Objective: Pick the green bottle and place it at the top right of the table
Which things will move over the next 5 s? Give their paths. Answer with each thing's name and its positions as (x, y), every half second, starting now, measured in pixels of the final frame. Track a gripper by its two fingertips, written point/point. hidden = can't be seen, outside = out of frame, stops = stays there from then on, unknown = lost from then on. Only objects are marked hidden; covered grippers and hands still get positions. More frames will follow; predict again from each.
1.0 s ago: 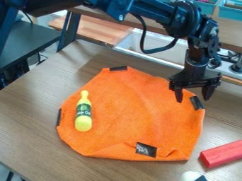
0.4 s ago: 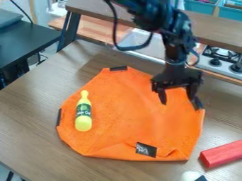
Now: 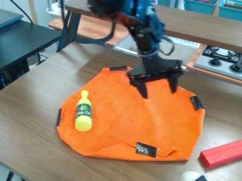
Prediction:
yellow-green bottle: (84, 113) (84, 113) (84, 113) (84, 113) (83, 112) (82, 112) (82, 112) (79, 104) (75, 91) (71, 81) (66, 79)
black robot gripper: (146, 98)/(174, 93) (107, 104)/(134, 99) (83, 100)/(111, 97) (69, 97)/(97, 95) (68, 101)/(94, 99) (70, 107)/(92, 105) (71, 112)/(91, 110) (70, 107)/(88, 104) (67, 95)/(84, 91) (63, 85)/(80, 80) (59, 81)/(73, 79)

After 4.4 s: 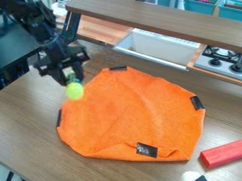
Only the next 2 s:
yellow-green bottle: (72, 81) (67, 79) (62, 78) (61, 78) (63, 80)
black robot gripper: (64, 85)/(81, 80) (60, 82)/(75, 79) (55, 79)/(68, 78) stops

